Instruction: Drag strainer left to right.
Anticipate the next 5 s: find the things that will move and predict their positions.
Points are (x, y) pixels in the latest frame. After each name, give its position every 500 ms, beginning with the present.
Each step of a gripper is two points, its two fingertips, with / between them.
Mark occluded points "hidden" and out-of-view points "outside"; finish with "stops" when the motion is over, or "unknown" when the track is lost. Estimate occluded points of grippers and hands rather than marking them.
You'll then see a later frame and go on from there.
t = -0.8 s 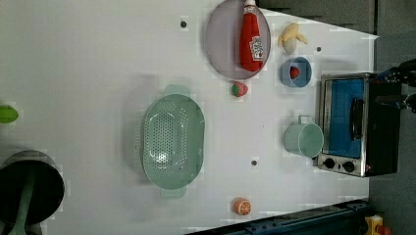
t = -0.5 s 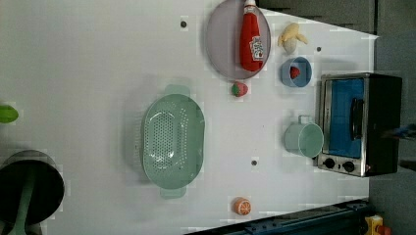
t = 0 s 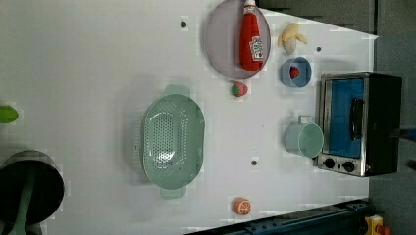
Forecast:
green oval strainer: (172, 142) (172, 142) (172, 142) (172, 142) (172, 142) (174, 142) (184, 141) (209, 133) (236, 131) (251, 129) (265, 128)
black two-finger gripper: (391, 132)/(389, 136) (262, 151)/(276, 171) (180, 149)/(199, 181) (173, 128)/(181, 162) (172, 131)/(178, 162) (178, 127)/(184, 157) (192, 120)/(196, 151) (217, 114)/(219, 144) (240, 114)/(242, 142) (256, 112)/(258, 139) (272, 110)/(273, 136)

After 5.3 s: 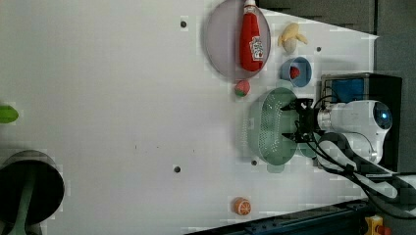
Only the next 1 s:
black two-finger gripper: (281, 108)/(282, 134) (302, 106)/(306, 135) (321, 104)/(329, 135)

